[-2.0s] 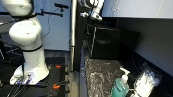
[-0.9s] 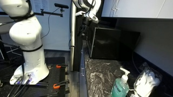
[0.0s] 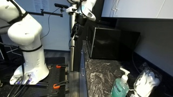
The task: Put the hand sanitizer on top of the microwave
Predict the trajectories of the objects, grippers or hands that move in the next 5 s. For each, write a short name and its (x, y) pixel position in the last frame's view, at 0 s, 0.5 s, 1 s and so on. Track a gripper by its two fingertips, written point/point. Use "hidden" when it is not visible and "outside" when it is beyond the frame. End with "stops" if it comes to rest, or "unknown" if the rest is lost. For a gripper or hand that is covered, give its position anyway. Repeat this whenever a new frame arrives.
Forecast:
gripper: (75, 40)/(72, 37) (84, 41)/(79, 40) (86, 45)/(78, 42) (86, 47)/(77, 43) (94, 51)/(82, 46) (105, 61)/(87, 54) (118, 72)/(93, 65) (130, 82)/(103, 74) (130, 83)/(102, 75) (130, 81)/(105, 74) (131, 84)/(110, 83)

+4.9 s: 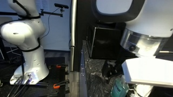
green hand sanitizer pump bottle: (121, 85) (121, 85) (121, 85) (121, 85) (121, 85) (121, 85) (120, 85) (120, 79) (120, 72) (120, 66) (117, 62)
gripper: (131, 84)/(109, 82) (129, 82)/(111, 84) (135, 85)/(117, 88) (136, 92)/(118, 94) (132, 89)/(116, 91) (127, 88)/(115, 90) (124, 89)/(117, 90) (127, 86)/(118, 85) (128, 73)/(120, 71) (124, 64)/(116, 63) (122, 63)/(115, 61)

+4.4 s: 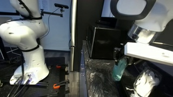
green hand sanitizer pump bottle: (121, 66) (118, 62) (115, 59) (112, 53) (109, 44) (106, 35) (109, 30) (111, 26) (110, 21) (109, 18) (108, 18)
gripper: (125, 66)/(117, 64) (122, 62)/(115, 60) (121, 64)/(114, 62) (114, 50)/(108, 50) (111, 41)/(105, 41) (109, 33)/(103, 34) (112, 28)/(106, 29) (114, 24)/(108, 25) (114, 17)/(109, 19) (112, 17)/(108, 18) (110, 16)/(105, 17)

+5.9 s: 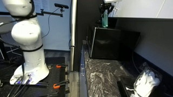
green hand sanitizer pump bottle: (105, 17) (105, 16) (105, 14) (105, 14) (105, 15) (105, 16) stops
gripper: (107, 17)/(103, 17) (106, 16)/(102, 16) (107, 13)/(102, 14) (108, 12)/(104, 12) (107, 15)/(103, 15) (107, 16)/(103, 16) (109, 15)/(102, 15) (108, 14)/(100, 14) (107, 9)/(98, 10) (104, 3)/(94, 5) (96, 7)/(86, 8)

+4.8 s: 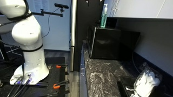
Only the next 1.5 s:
gripper: (99, 5)/(89, 6) (95, 9)/(85, 10) (95, 12)/(85, 12) (94, 19)/(84, 18)

